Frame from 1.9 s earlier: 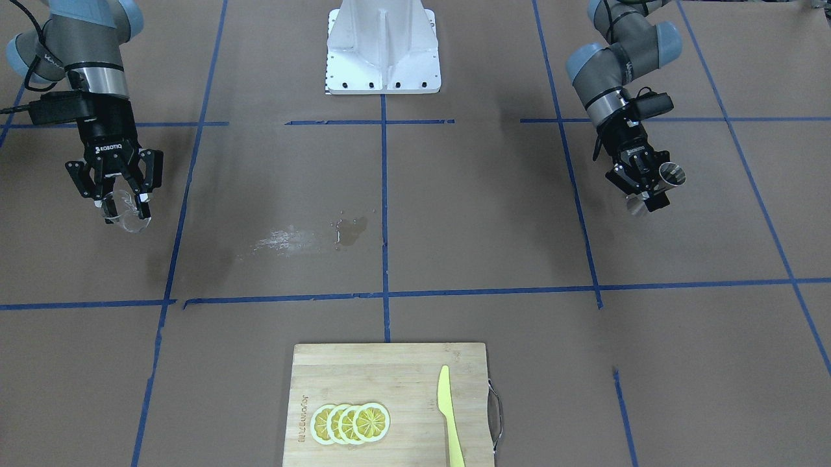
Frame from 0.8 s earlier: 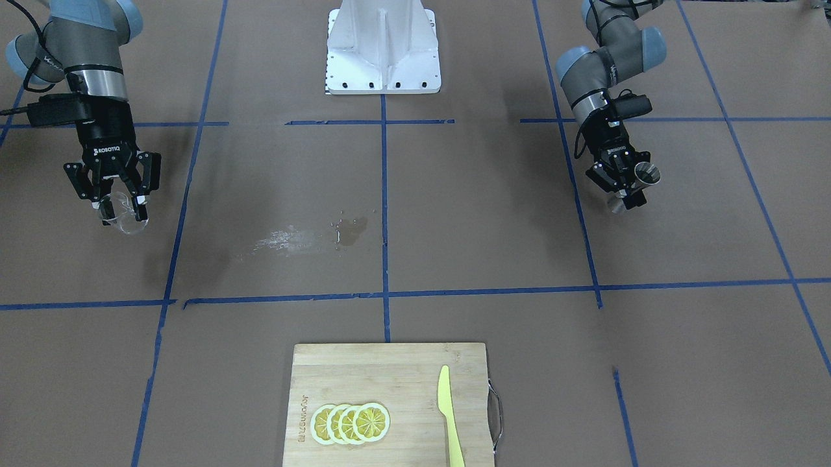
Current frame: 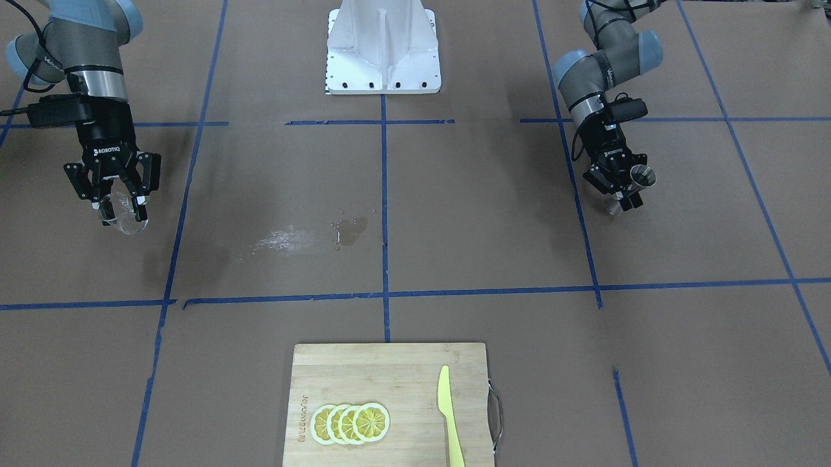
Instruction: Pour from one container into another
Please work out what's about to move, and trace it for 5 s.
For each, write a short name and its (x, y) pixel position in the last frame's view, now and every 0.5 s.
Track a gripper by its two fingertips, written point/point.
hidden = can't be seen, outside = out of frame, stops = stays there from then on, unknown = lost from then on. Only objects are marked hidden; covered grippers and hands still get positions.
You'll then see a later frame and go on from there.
clear glass cup: (126, 213) (126, 213) (126, 214) (125, 214) (124, 214) (123, 214) (122, 215) (125, 214) (137, 210) (149, 205) (156, 203)
robot's left gripper: (639, 208)/(630, 210) (637, 208)/(627, 210) (636, 208)/(624, 211) (637, 207)/(622, 212) (642, 202)/(612, 210) (642, 192)/(604, 203) (645, 181)/(605, 193) (629, 160)/(587, 170) (614, 140)/(571, 146) (603, 124)/(558, 125) (609, 121)/(562, 120)
robot's right gripper: (140, 222)/(112, 226) (140, 222)/(112, 226) (140, 222)/(112, 226) (140, 222)/(112, 226) (140, 222)/(112, 226) (139, 223)/(111, 227) (138, 224)/(109, 227) (132, 227)/(104, 230) (143, 224)/(116, 227) (165, 215)/(139, 217) (175, 213)/(150, 215)

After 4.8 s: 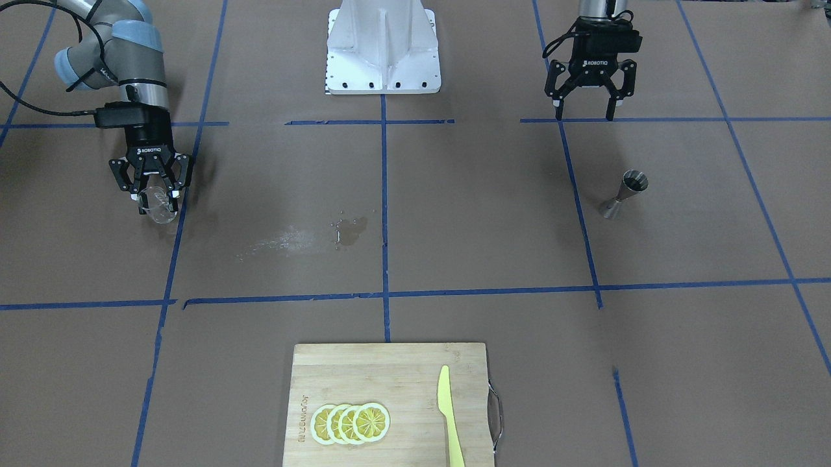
robot's left gripper: (607, 121)/(561, 121) (611, 121)/(564, 120) (615, 119)/(566, 116) (614, 118)/(565, 114) (611, 118)/(562, 113) (623, 116)/(573, 107) (643, 118)/(593, 105) (641, 124)/(591, 109) (685, 135)/(631, 118) (736, 174)/(673, 154) (784, 214)/(719, 190)
robot's right gripper: (174, 213)/(148, 215) (179, 211)/(146, 214) (186, 207)/(139, 211) (187, 206)/(140, 210) (177, 202)/(130, 206) (172, 191)/(125, 196) (175, 172)/(129, 179) (181, 134)/(137, 146) (182, 98)/(137, 112) (148, 93)/(101, 107) (75, 115)/(17, 131)

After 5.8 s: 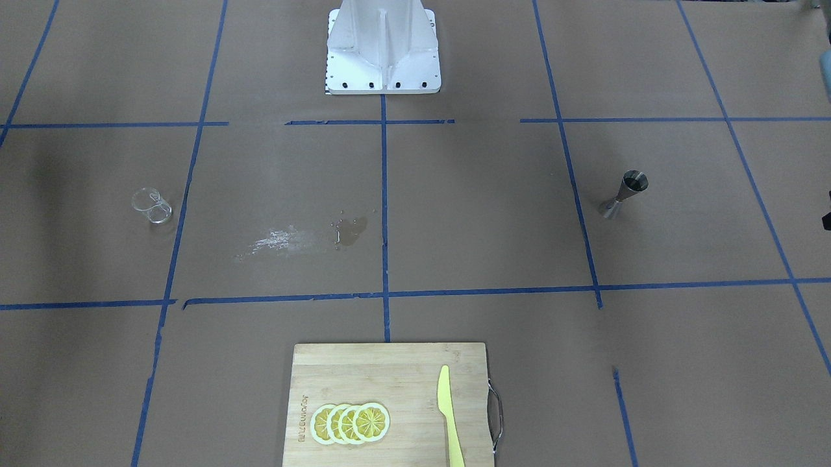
robot's left gripper: outside/(825, 224) outside outside outside outside outside outside outside outside stops

